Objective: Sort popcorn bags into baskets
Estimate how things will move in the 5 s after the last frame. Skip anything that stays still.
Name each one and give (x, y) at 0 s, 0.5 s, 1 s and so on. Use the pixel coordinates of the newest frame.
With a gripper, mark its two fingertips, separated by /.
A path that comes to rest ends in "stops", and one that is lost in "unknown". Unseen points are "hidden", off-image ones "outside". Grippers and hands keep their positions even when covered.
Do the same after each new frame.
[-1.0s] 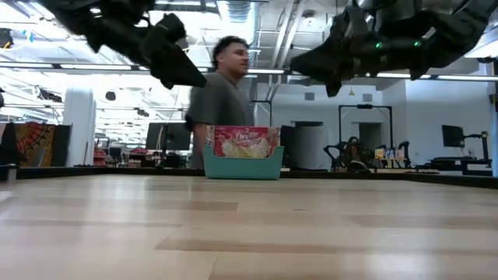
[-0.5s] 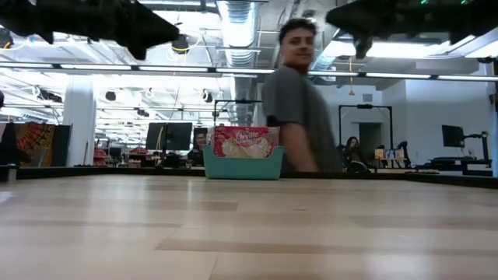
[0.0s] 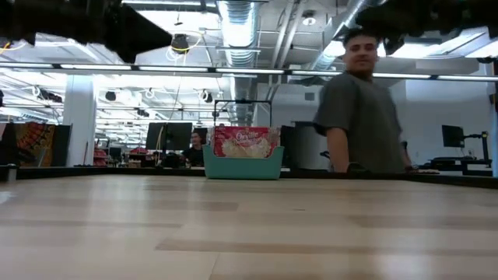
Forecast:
robot's left gripper: (173, 39)/(172, 36) (158, 52)/(157, 50) (153, 66)/(153, 63) (152, 80)/(152, 78) (140, 65)/(140, 63) (131, 77)/(131, 76) stops
robot's right gripper: (357, 16)/(355, 21) (377, 36)/(374, 41) (395, 37)/(392, 43) (398, 53)/(394, 58) (402, 45)/(397, 50) (402, 61)/(397, 66) stops

